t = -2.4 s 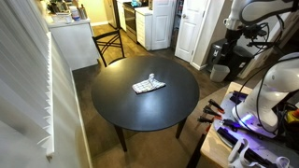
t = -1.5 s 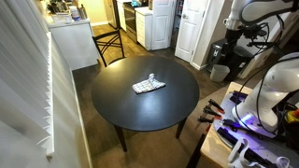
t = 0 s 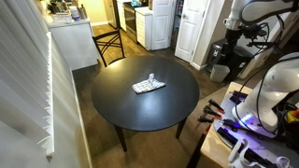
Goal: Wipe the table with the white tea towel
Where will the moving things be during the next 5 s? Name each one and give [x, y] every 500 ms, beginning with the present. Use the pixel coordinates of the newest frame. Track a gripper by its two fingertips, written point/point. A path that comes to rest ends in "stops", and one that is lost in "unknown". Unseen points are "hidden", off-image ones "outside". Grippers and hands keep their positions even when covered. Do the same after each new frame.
gripper: [230, 54]/[223, 59] [228, 53]/[222, 59] [207, 55]/[200, 62] [187, 61]/[178, 66] [179, 65]/[171, 70] [179, 65]/[171, 70] [171, 66]/[163, 71] [162, 72]/[154, 77] [155, 77]/[148, 82] [157, 81]/[150, 86] [154, 84]/[150, 86]

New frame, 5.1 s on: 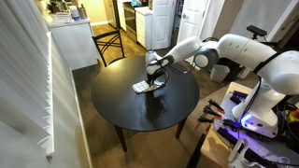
white checked tea towel: [149, 85] [145, 87] [139, 92] [137, 97] [147, 87] [159, 78] [153, 78] [140, 88] [138, 93] [137, 97] [137, 98]
gripper: [153, 84]/[150, 86] [151, 85]/[151, 85] [140, 90]/[140, 91] [140, 96]/[140, 96] [152, 83]/[152, 83] [162, 78]/[162, 78] [157, 77]/[156, 77] [141, 87]/[141, 87] [141, 93]/[140, 93] [140, 96]/[140, 97] [140, 99]/[139, 100]

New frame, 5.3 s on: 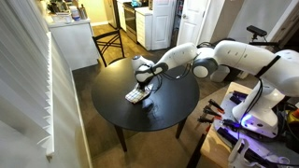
white checked tea towel: [139, 94] [151, 80] [159, 75] [154, 77] [144, 85] [137, 94] [136, 95] [142, 89] [151, 82] stops
gripper: [144, 90]/[144, 91] [156, 76]/[156, 76] [165, 73]/[165, 74] [158, 75]/[157, 75] [143, 86]/[143, 86] [139, 96]/[138, 96] [136, 101]/[136, 101] [147, 88]/[146, 88] [154, 82]/[154, 83] [153, 82]/[150, 84] [150, 79]/[144, 82]

